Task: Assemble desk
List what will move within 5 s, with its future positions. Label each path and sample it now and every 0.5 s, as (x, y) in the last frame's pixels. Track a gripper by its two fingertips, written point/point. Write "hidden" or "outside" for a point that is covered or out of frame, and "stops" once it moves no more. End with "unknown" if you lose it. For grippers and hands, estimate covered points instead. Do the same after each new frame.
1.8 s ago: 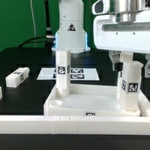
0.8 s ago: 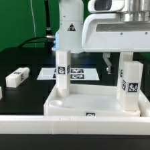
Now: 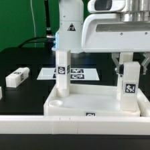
white square tabletop: (93, 103) (92, 103) (90, 102) (89, 101) (88, 101) (88, 101) (88, 101) (88, 101) (88, 101) (88, 101) (89, 101)
white table leg: (130, 86) (128, 87) (126, 87) (123, 87) stops
white table leg: (63, 71) (64, 70) (64, 70) (65, 69) (65, 69) (65, 69) (65, 69) (65, 69) (65, 69) (65, 69) (64, 69)
gripper: (124, 73)/(138, 73) (125, 73)/(139, 74) (122, 73)/(134, 75) (122, 72)/(130, 75) (117, 71)/(135, 76) (111, 72)/(141, 75) (112, 73)/(144, 74) (111, 74)/(140, 72) (117, 73)/(130, 73) stops

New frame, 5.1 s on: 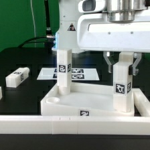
white square tabletop: (89, 101) (89, 102) (89, 101) (89, 101) (89, 101) (89, 101) (89, 101) (89, 101) (87, 100) (87, 97) (87, 98)
white table leg: (123, 87) (124, 87) (124, 87) (125, 87) (125, 87) (125, 87) (125, 87) (125, 87) (118, 87) (108, 86) (109, 87)
white table leg: (64, 69) (64, 69) (64, 69) (64, 69) (64, 69) (64, 69) (64, 69) (64, 69) (67, 67) (73, 64) (72, 65)
gripper: (117, 72)/(130, 74) (120, 72)/(130, 74) (123, 72)/(128, 75) (119, 71)/(133, 76) (114, 72)/(141, 76) (110, 73)/(142, 74) (113, 73)/(139, 73) (119, 73)/(133, 73) (116, 72)/(129, 74) (106, 72)/(117, 74) (98, 63)/(123, 66)

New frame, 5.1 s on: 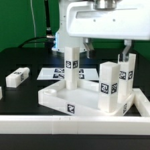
gripper: (96, 59)/(122, 62) (73, 54)/(98, 56) (55, 56)/(78, 56) (30, 58)/(53, 60) (14, 59)/(36, 61) (3, 62)/(25, 65) outside/(10, 70) outside/(15, 70) (1, 72)/(21, 72) (6, 76)/(26, 76) (6, 79)/(25, 79)

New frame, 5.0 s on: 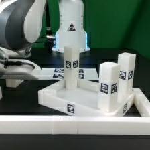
white table leg: (18, 77) (18, 77) (18, 77) (15, 77) (15, 71) (16, 62) (26, 55) (26, 59) (32, 54) (28, 60) (30, 61)
gripper: (6, 79)/(25, 79) (3, 79)/(23, 79) outside/(20, 79) (6, 80)/(15, 80) (7, 74)/(16, 74) (8, 65)/(17, 63) (15, 58)/(25, 58) (17, 56)/(27, 56) (23, 47)/(35, 47) (20, 48)/(33, 49) (23, 47)/(35, 48)

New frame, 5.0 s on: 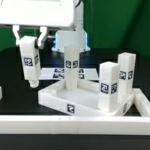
white square tabletop: (87, 98) (87, 98) (87, 98) (87, 98) (87, 98) (85, 97) (83, 97) stops
white table leg: (109, 87) (109, 87) (109, 87) (109, 87) (109, 86) (111, 84) (113, 82) stops
white table leg: (126, 77) (126, 77) (126, 77) (126, 77) (126, 77) (122, 74) (119, 71) stops
white table leg: (72, 65) (72, 65) (72, 65) (71, 66) (71, 65) (66, 65) (63, 65) stops
white table leg: (30, 61) (47, 64) (46, 65) (47, 66) (49, 70) (49, 73) (48, 73) stops
gripper: (23, 47)/(35, 48) (40, 50)/(52, 51) (40, 49)/(51, 50) (41, 52)/(53, 53) (43, 56)/(55, 57) (44, 58)/(56, 59) (39, 58)/(61, 61) (35, 51)/(62, 54) (36, 52)/(62, 55) (37, 58)/(63, 59) (39, 59)/(65, 59)

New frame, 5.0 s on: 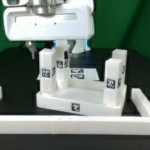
white square tabletop: (83, 97) (83, 97) (85, 97) (87, 97) (89, 97) (91, 97) (93, 97) (94, 97) (94, 97) (94, 97) (90, 97)
white table leg: (113, 82) (113, 82) (116, 82) (119, 82) (122, 82) (125, 81) (127, 79) (128, 79) (128, 79) (128, 79) (124, 79)
white table leg: (119, 71) (119, 71) (121, 71) (123, 71) (124, 71) (123, 70) (122, 69) (122, 69) (122, 69) (122, 69) (120, 69)
white table leg: (63, 65) (63, 65) (64, 65) (66, 65) (68, 65) (67, 66) (66, 66) (65, 66) (65, 66) (65, 66) (64, 66)
white table leg: (48, 73) (48, 73) (50, 73) (51, 73) (53, 73) (55, 73) (57, 74) stops
gripper: (39, 59)/(65, 59) (34, 57)/(62, 58) (41, 58)/(54, 59) (42, 58)/(54, 59) (47, 58)/(55, 60) (53, 58)/(56, 60) (50, 57)/(61, 62) (46, 58)/(69, 61) (43, 60)/(70, 59) (45, 60)/(68, 58) (50, 60)/(62, 59)

